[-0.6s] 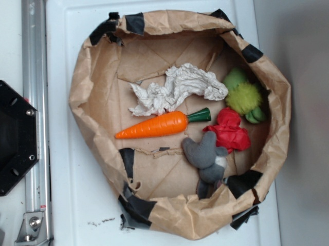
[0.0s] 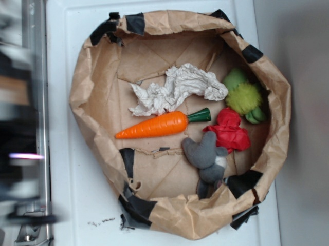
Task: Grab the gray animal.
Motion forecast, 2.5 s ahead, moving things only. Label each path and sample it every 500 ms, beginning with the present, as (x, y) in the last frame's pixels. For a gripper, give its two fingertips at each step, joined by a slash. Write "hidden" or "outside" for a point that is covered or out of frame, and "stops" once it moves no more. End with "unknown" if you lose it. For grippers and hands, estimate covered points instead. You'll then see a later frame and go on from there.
gray plush animal: (207, 161) (207, 161) (207, 162) (207, 162) (199, 159) (205, 133)
robot's right gripper: (26, 98)/(25, 177) (179, 118)/(164, 176) (228, 138)/(205, 184) (219, 165)/(191, 200) (200, 165)/(180, 196) (194, 135)/(183, 164)

